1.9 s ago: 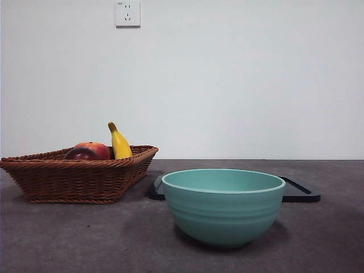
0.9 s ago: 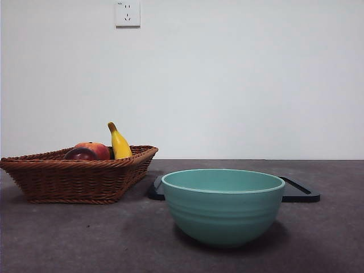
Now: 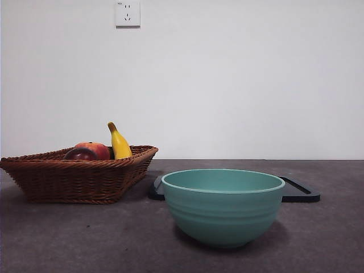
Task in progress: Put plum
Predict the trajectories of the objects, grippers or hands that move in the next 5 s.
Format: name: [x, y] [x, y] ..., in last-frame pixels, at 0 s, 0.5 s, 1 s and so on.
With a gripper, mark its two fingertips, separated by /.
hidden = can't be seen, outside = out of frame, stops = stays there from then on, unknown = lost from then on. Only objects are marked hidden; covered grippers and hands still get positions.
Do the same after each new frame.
dark red plum: [81, 164] [81, 164] [81, 164] [81, 164] [81, 164] [81, 164] [81, 164] [81, 164] [81, 164] [81, 164] [84, 147]
left gripper: outside outside outside outside [14, 61]/[54, 41] [41, 96]/[84, 80] [56, 129]/[97, 120] [61, 151]/[102, 146] [62, 166]/[103, 163] [62, 171]/[99, 169] [67, 153]/[101, 151]

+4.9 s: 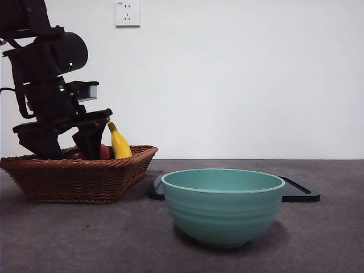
dark red plum: [81, 164] [97, 107] [146, 72] [201, 115] [211, 179] [216, 196] [223, 198] stops
left gripper: [64, 171]/[97, 169] [80, 113]/[116, 108] [128, 83]/[170, 68] [181, 124]/[230, 113] [195, 181]/[239, 185] [203, 176]/[246, 177] [211, 143]/[258, 139] [129, 21]/[164, 3] [63, 30]/[80, 0] [47, 63]/[65, 0] [48, 63]/[65, 0]

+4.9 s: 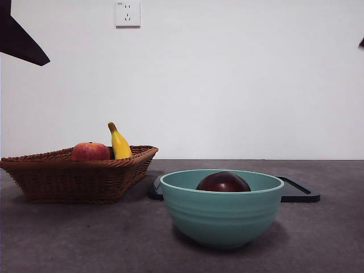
dark red plum: [224, 198] [223, 198] [222, 198] [223, 198] [213, 154] [224, 152] [227, 167] stops
teal bowl: [222, 206] [222, 206] [222, 206] [224, 206] [213, 161] [223, 157] [227, 172] stops
left gripper: [48, 63]/[65, 0] [48, 63]/[65, 0] [48, 63]/[65, 0] [48, 63]/[65, 0] [48, 62]/[66, 0] [49, 62]/[67, 0] [49, 61]/[67, 0] [49, 61]/[67, 0] [50, 61]/[68, 0] [50, 61]/[68, 0] [61, 58]/[81, 0]
right gripper: [359, 47]/[363, 74] [255, 118]/[292, 139] [246, 168]/[274, 170] [250, 190]/[261, 185] [241, 151]/[249, 149] [248, 151]/[255, 150] [251, 161]/[257, 162] [263, 71]/[277, 77] [305, 22]/[321, 35] [330, 27]/[344, 47] [330, 27]/[344, 47]

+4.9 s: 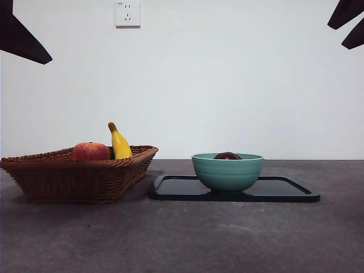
dark red plum: [227, 167] [227, 167] [227, 167] [227, 167] [227, 167] [227, 167] [228, 167] [230, 141] [195, 65] [153, 0] hidden
left gripper: [50, 61]/[68, 0] [105, 48]/[134, 0] [159, 60]/[195, 28] [199, 110]/[236, 95] [211, 147]/[249, 140] [213, 160]/[247, 158] [216, 166]/[245, 166] [218, 139]/[245, 138] outside outside outside
right gripper: [330, 27]/[344, 47] [330, 27]/[344, 47] [331, 28]/[346, 47] [337, 31]/[351, 51] [340, 32]/[354, 53] [341, 32]/[355, 53] [341, 32]/[355, 53] [341, 32]/[355, 53] [345, 23]/[358, 43] [349, 11]/[362, 32] [348, 9]/[361, 31]

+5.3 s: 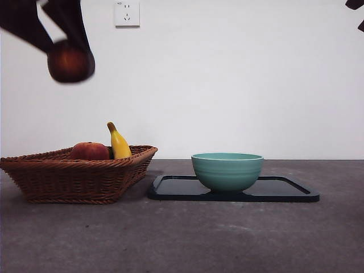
dark red plum: [71, 61] [80, 111] [88, 150] [86, 161] [84, 164] stops
left gripper: [55, 56]/[89, 55] [66, 105]/[98, 105] [77, 143]/[106, 145] [74, 157]/[103, 160] [68, 162]/[99, 165] [66, 163]/[100, 165] [62, 133]/[98, 133] [62, 90]/[96, 77] [60, 62]/[89, 21] [50, 63]/[76, 11] [47, 64]/[72, 12]
right gripper: [348, 7]/[359, 30] [348, 7]/[359, 30] [348, 7]/[359, 30] [348, 7]/[359, 30] [348, 7]/[359, 30] [348, 7]/[359, 30] [347, 6]/[359, 29] [343, 5]/[356, 28] [342, 4]/[354, 27] [341, 3]/[354, 27] [330, 10]/[349, 35]

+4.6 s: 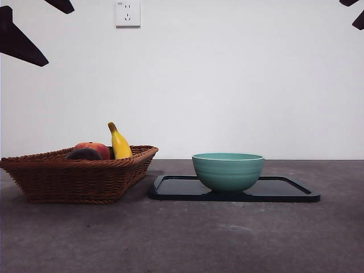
teal bowl: [228, 171] [228, 171] [228, 171] [228, 171] [228, 171] [234, 126] [237, 94] [239, 148] [235, 194] [230, 208] [230, 208]
right gripper: [341, 3]/[354, 27] [327, 12]/[347, 37] [269, 67]/[296, 81] [252, 140]/[278, 146] [252, 165]/[270, 170] [260, 119]/[269, 121] [267, 84]/[274, 85] [267, 135]/[275, 133] [258, 179]/[271, 175] [249, 171]/[270, 171] [268, 65]/[288, 82]

